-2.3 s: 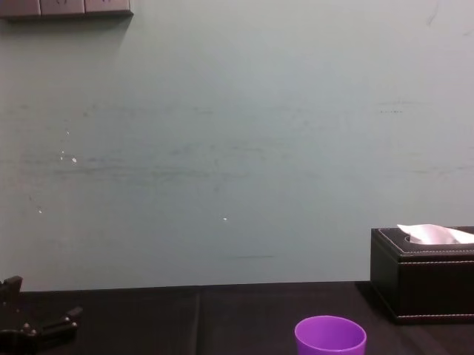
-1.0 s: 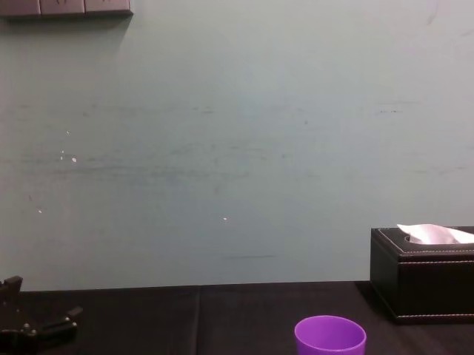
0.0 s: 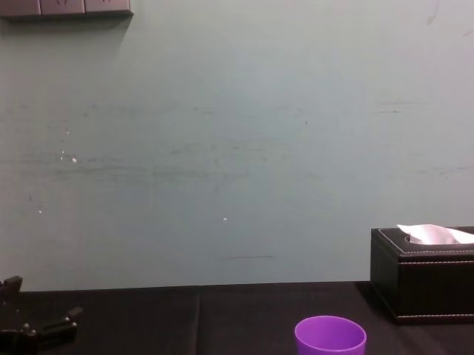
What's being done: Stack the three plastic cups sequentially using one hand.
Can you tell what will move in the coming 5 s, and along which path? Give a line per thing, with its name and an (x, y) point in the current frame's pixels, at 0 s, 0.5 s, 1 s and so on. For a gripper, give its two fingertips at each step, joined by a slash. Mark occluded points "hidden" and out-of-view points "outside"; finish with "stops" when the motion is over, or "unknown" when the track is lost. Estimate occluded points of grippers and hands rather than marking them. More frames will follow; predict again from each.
lime green plastic cup: hidden hidden hidden (433, 332) (399, 301) (366, 278) (341, 285) (332, 296) (332, 311) (330, 334) (330, 340)
right gripper: outside outside outside outside outside (334, 276)/(363, 255) (310, 283)/(339, 262) (302, 296)/(331, 272) (302, 307)/(332, 280) (300, 310)/(337, 276) (301, 309)/(340, 274)

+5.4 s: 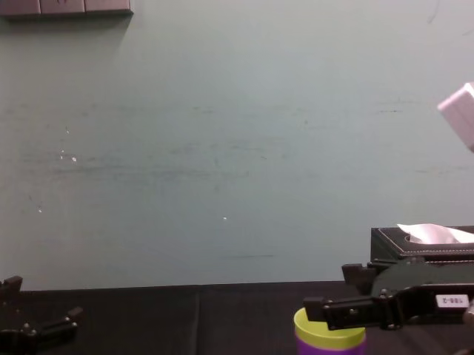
right gripper: (307, 309)/(345, 274) (343, 324)/(374, 285) (404, 345)/(435, 304) outside outside outside outside outside outside outside (308, 354)/(330, 351)

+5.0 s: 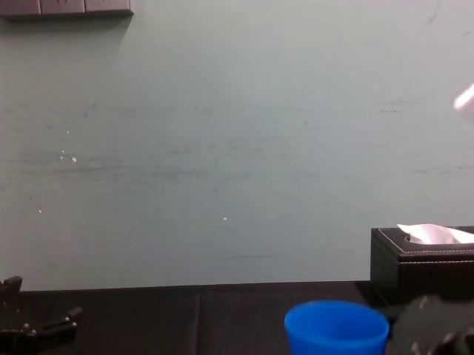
blue plastic cup: (337, 337) (355, 276) (347, 274) (339, 275) (333, 283) (329, 295) (330, 312) (330, 329) stops
right gripper: (308, 354)/(330, 351) (329, 273)/(348, 251) (321, 271)/(341, 250) (314, 273)/(336, 252) (308, 281)/(332, 260) (305, 286)/(331, 263) (303, 287)/(334, 262) (302, 287)/(336, 260) (330, 265)/(369, 242) (366, 237)/(408, 220) (411, 239)/(453, 223)

